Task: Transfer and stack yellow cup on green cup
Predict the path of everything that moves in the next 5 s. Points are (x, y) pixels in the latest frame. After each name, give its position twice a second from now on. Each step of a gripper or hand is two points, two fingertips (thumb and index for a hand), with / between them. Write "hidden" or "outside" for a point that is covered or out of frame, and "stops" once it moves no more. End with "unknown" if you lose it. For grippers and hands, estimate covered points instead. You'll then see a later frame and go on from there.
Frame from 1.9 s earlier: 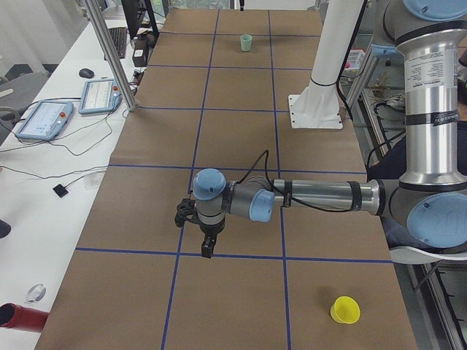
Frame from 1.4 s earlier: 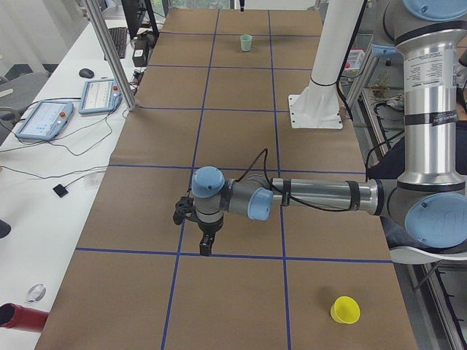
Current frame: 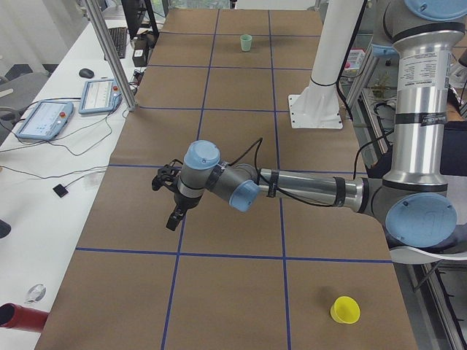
left gripper: (170, 230)/(172, 226) (170, 238)/(176, 235) (170, 247)/(181, 245) (175, 259)/(193, 264) (180, 271)/(205, 282) (205, 288)/(233, 294) (239, 309)/(269, 303) (274, 329)/(305, 311) (285, 306)/(309, 284) (284, 294)/(304, 272) (296, 302)/(312, 278)
human hand: outside outside (382, 163)/(380, 161) (383, 164)/(381, 161) (384, 165)/(382, 161) outside outside outside outside (431, 131)/(428, 122) (432, 132)/(430, 123)

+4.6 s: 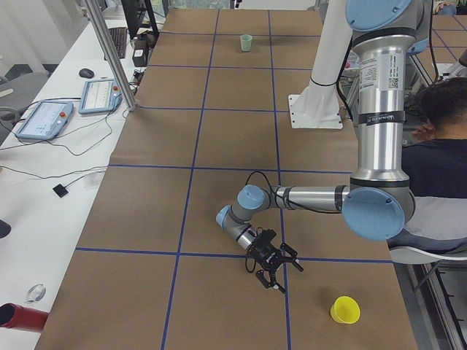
yellow cup: (344, 311) (344, 311) (344, 311) (346, 312) (349, 315) (352, 318) (354, 321) (357, 324) (363, 335) (369, 347) (358, 349)
left gripper: (284, 292)/(302, 270) (300, 305)/(316, 281) (317, 318)/(329, 292) (329, 326)/(339, 299) (337, 331)/(345, 302) (345, 335)/(351, 306) (350, 337)/(355, 309) (355, 338)/(358, 312) (358, 343)/(367, 325) (361, 348)/(377, 339) outside

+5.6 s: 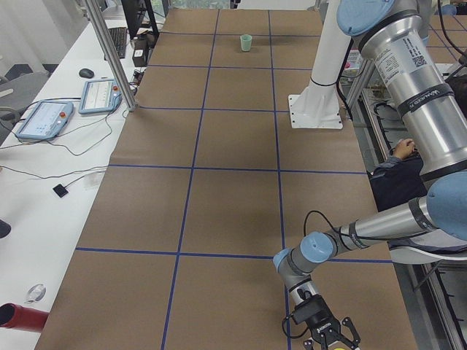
yellow cup: (339, 349) (298, 348) (258, 344) (228, 307) (199, 270) (174, 233) (185, 191) (196, 149) (209, 115) (225, 95) (228, 86)
left gripper: outside outside (247, 342)/(273, 345) (222, 310)/(239, 305) (196, 278)/(205, 264) (175, 245)/(177, 224) (183, 201)/(189, 183) (191, 157)/(202, 143) (201, 122)/(218, 112) (214, 101)/(237, 96) (217, 91)/(241, 88)
right gripper: (236, 8)/(236, 7) (234, 9)/(235, 7) (233, 10)/(234, 8) (233, 10)/(234, 8) (233, 10)/(234, 9) (233, 10)/(234, 9) (233, 10)/(234, 9) (233, 10)/(234, 9) (230, 10)/(231, 8) (223, 8)/(224, 6) (220, 20)/(221, 18)
human hand: (414, 148)/(414, 140) (419, 142)/(419, 133) (424, 136)/(423, 126) outside outside outside outside outside (442, 133)/(444, 123) stops

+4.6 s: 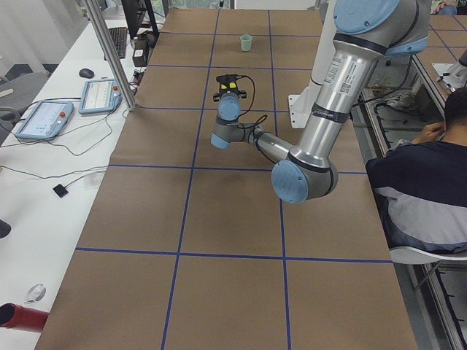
yellow cup: (229, 90) (228, 84) (227, 78) (228, 75) (230, 75) (231, 75) (232, 75) (233, 74) (234, 73) (235, 70) (228, 64)
left gripper: (217, 96)/(242, 93) (216, 90)/(240, 87) (215, 84)/(239, 81) (216, 81)/(240, 78) (218, 81)/(241, 78) (220, 81)/(243, 77) (221, 80)/(244, 77) (221, 79)/(245, 76) (222, 78)/(247, 75) (222, 76)/(250, 71) (217, 76)/(245, 70)
right gripper: (221, 7)/(222, 6) (220, 24)/(221, 21) (219, 40)/(220, 37) (222, 51)/(222, 48) (226, 58)/(227, 54) (231, 64)/(231, 61) (231, 66)/(232, 62) (232, 67)/(233, 64) (233, 67)/(233, 64) (232, 65)/(233, 62) (226, 58)/(227, 56)
human hand: (442, 133)/(444, 123) (440, 133)/(442, 123) (438, 133)/(440, 123) (436, 133)/(438, 123) (435, 133)/(436, 123) (434, 133)/(435, 123) stops

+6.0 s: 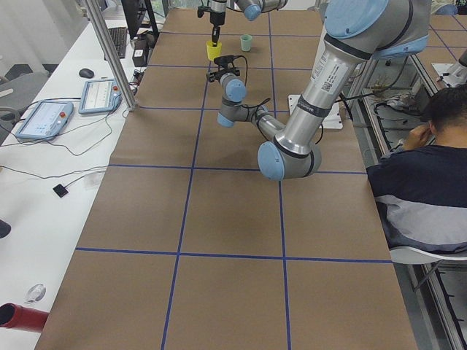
yellow cup: (214, 50) (212, 42) (210, 34) (210, 30) (211, 26) (215, 20) (220, 15) (229, 12) (240, 14) (242, 20) (244, 26)
left gripper: (208, 75)/(235, 69) (192, 99)/(213, 89) (176, 122)/(192, 109) (159, 148)/(172, 138) (148, 181)/(154, 175) (154, 213)/(158, 210) (169, 246)/(173, 243) (181, 264)/(185, 260) (188, 265)/(192, 261) (191, 264)/(195, 260) (194, 263)/(197, 260)
right gripper: (215, 46)/(215, 44) (213, 38)/(213, 36) (210, 30)/(211, 28) (211, 27)/(211, 24) (211, 23)/(212, 20) (215, 17)/(216, 15) (220, 11)/(221, 9) (229, 9)/(229, 7) (240, 11)/(240, 9) (242, 17)/(242, 14) (244, 22)/(244, 20)

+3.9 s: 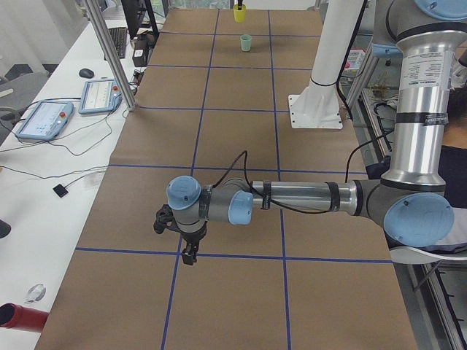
yellow cup: (239, 13) (242, 19) (244, 25) (244, 30) (245, 34) (246, 38) stops
right gripper: (239, 10)/(239, 8) (242, 16)/(242, 14) (244, 22)/(244, 19) (244, 26)/(244, 23) (244, 28)/(244, 26) (244, 30)/(245, 27) (242, 28)/(243, 25) (240, 26)/(241, 23) (239, 21)/(239, 19) (239, 14)/(240, 12) (239, 7)/(240, 5)

